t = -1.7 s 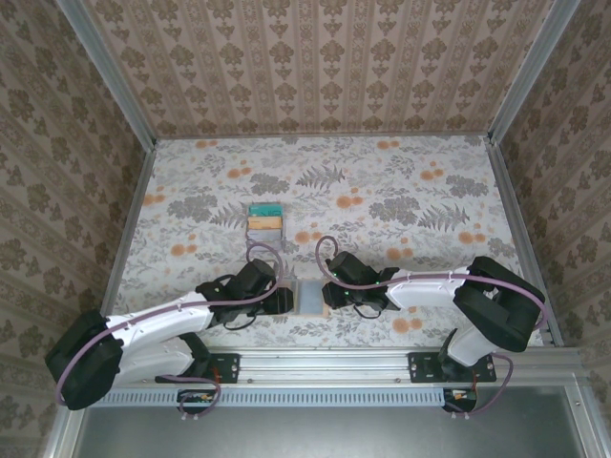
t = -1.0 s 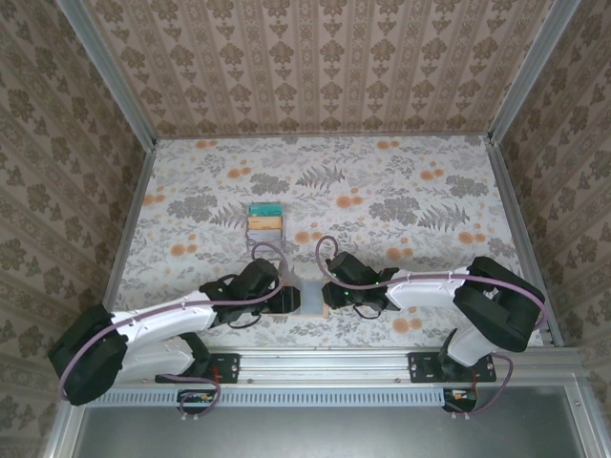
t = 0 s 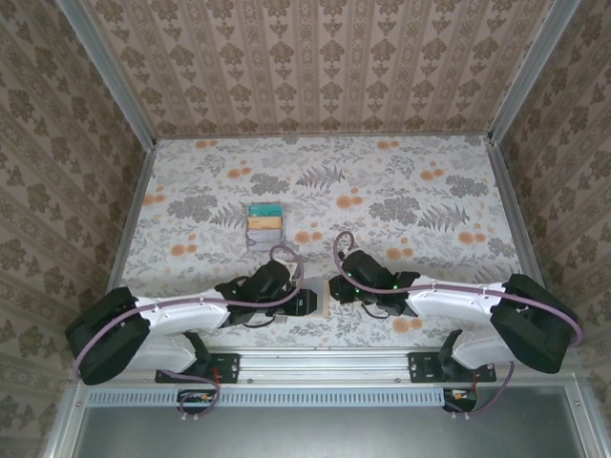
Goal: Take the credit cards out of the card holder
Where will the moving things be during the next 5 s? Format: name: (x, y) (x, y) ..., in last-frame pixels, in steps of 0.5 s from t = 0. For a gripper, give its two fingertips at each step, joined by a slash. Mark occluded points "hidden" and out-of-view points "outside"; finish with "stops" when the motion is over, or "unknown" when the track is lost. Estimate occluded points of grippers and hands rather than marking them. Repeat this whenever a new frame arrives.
orange card with black stripe: hidden (285, 297) (285, 296) (286, 296) (286, 296) (287, 296) (290, 296) (292, 296) (294, 296) (304, 297) (319, 290)
robot's left gripper: (302, 300)/(316, 301) (280, 287)/(291, 286) (275, 296)/(281, 295) (274, 298)/(277, 298) (275, 298)/(278, 298) (275, 298)/(277, 297) (275, 298)/(275, 298) (274, 298)/(275, 298) (274, 298)/(274, 298) stops
robot's right gripper: (332, 285)/(339, 284) (329, 284)/(336, 283) (308, 291)/(314, 291) (300, 296)/(305, 297) (296, 295)/(300, 296) (297, 296)/(299, 296) (300, 296)/(300, 296) (303, 296)/(303, 297) (304, 296)/(304, 296) (315, 298)/(315, 298) (327, 288)/(328, 288)

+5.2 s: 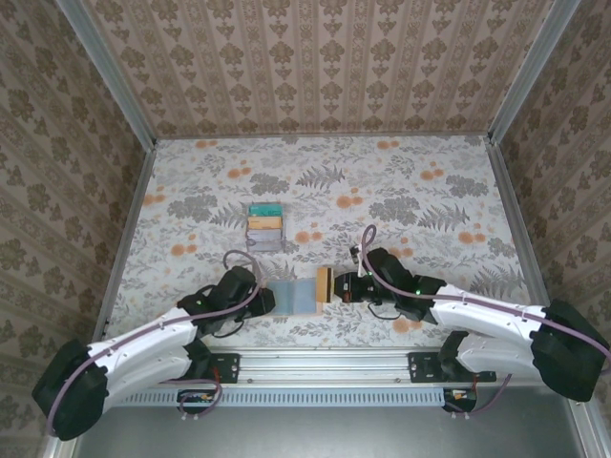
orange card with black stripe: (326, 284) (306, 258) (277, 230) (268, 225) stops
robot's left gripper: (263, 300)/(271, 298) (243, 292)/(272, 285) (213, 292)/(243, 279) (204, 293)/(234, 279) (206, 295)/(236, 280) (207, 295)/(237, 281) (211, 294)/(240, 281) (244, 286)/(257, 282) (262, 290)/(272, 288) (272, 297)/(280, 296) (270, 299)/(278, 298)
robot's right gripper: (333, 285)/(333, 285) (312, 250)/(313, 250) (285, 228)/(285, 228) (269, 218)/(269, 218) (269, 219)/(269, 219) (270, 220)/(271, 216) (272, 223)/(275, 214) (307, 272)/(314, 267) (306, 298)/(311, 296) (317, 293)/(322, 291) (317, 293)/(322, 291)

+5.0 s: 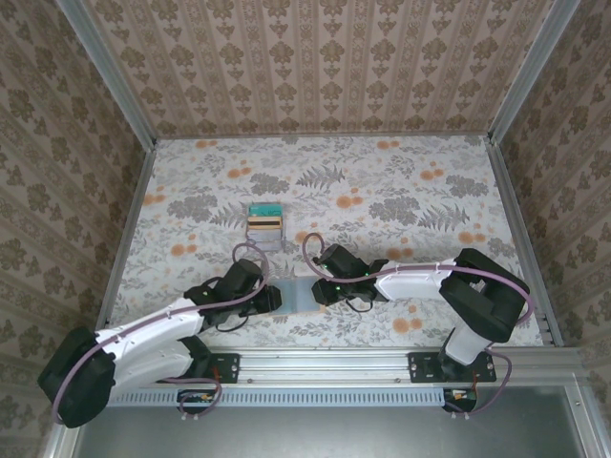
robot's left gripper: (270, 299)/(278, 298) (271, 299)/(279, 298) (278, 297)/(293, 294) (287, 296)/(303, 295) (311, 292)/(323, 292) (286, 287)/(296, 286) (276, 293)/(278, 293) (277, 298)/(278, 298) stops
robot's right gripper: (317, 293)/(322, 291) (316, 293)/(322, 291) (316, 293)/(322, 291) (323, 292)/(329, 290) (340, 284)/(348, 282) (333, 286)/(341, 285) (320, 289)/(329, 288) (314, 288)/(322, 287) (306, 290)/(311, 290) (301, 294)/(305, 295) (298, 295)/(303, 296)

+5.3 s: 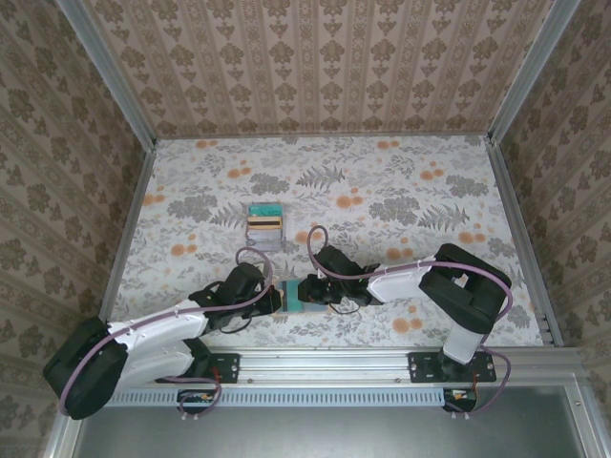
teal card with black stripe: (292, 296) (294, 295) (296, 294) (298, 292) (301, 291) (315, 274) (314, 243) (280, 218) (266, 208) stops
robot's left gripper: (278, 300)/(279, 299) (278, 299)/(278, 299) (277, 299)/(277, 299) (277, 299)/(277, 299) (277, 299)/(277, 299) (272, 302)/(272, 302) (254, 290)/(281, 286) (237, 292)/(267, 286) (222, 300)/(252, 292) (217, 303)/(247, 294) (217, 303)/(247, 294)
robot's right gripper: (298, 296)/(301, 296) (303, 295)/(303, 295) (307, 294)/(309, 295) (300, 291)/(304, 292) (303, 289)/(303, 289) (329, 282)/(330, 282) (321, 238)/(321, 238) (287, 214)/(288, 214) (265, 201)/(265, 201) (270, 211)/(270, 211) (270, 210)/(272, 199)

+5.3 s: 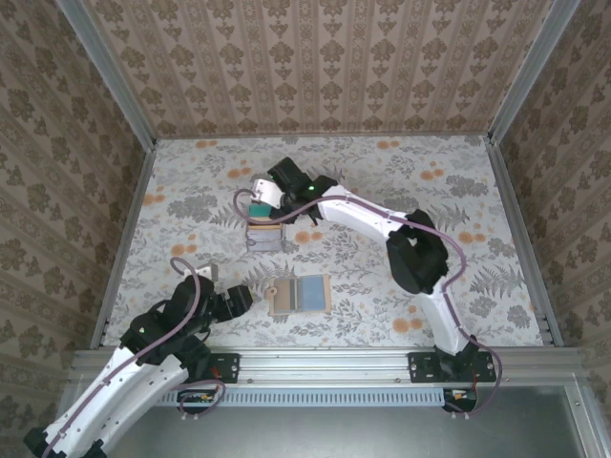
robot's left gripper: (222, 301)/(247, 293) (253, 293)/(267, 289) (271, 293)/(280, 292) (273, 296)/(282, 294) (274, 298)/(282, 297) (273, 299)/(281, 298) (278, 299)/(291, 297) (282, 297)/(296, 296) (269, 298)/(284, 296) (269, 303)/(283, 301) (272, 303)/(285, 301)
robot's right gripper: (276, 212)/(280, 200) (304, 237)/(315, 228) (328, 287)/(336, 284) (325, 294)/(330, 293) stops

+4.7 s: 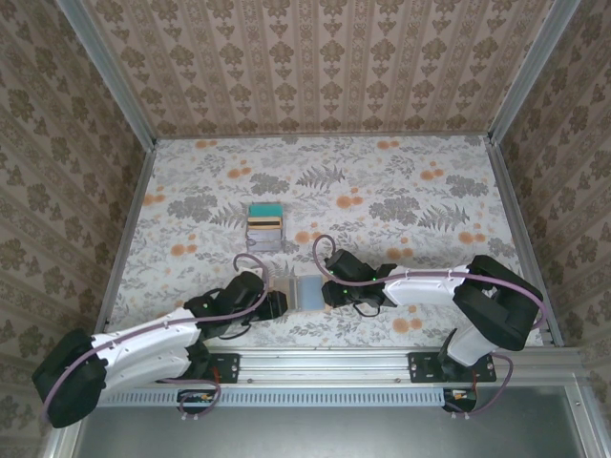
tan card holder with clear sleeves: (300, 294) (300, 294) (300, 294) (301, 293) (302, 292) (302, 292) (302, 292) (303, 292) (303, 292) (308, 292) (320, 291)
robot's left gripper: (271, 303)/(284, 301) (273, 303)/(286, 301) (274, 301)/(287, 299) (276, 301)/(290, 299) (279, 299)/(301, 297) (276, 298)/(303, 296) (272, 294)/(300, 293) (282, 290)/(308, 290) (275, 292)/(303, 292) (282, 292)/(307, 292) (310, 288)/(336, 290)
robot's right gripper: (327, 294)/(333, 292) (326, 294)/(332, 292) (326, 294)/(332, 292) (326, 294)/(332, 292) (326, 294)/(332, 292) (326, 294)/(331, 292) (326, 294)/(331, 292) (326, 294)/(332, 292) (326, 294)/(332, 292) (326, 294)/(331, 292) (339, 291)/(346, 289)

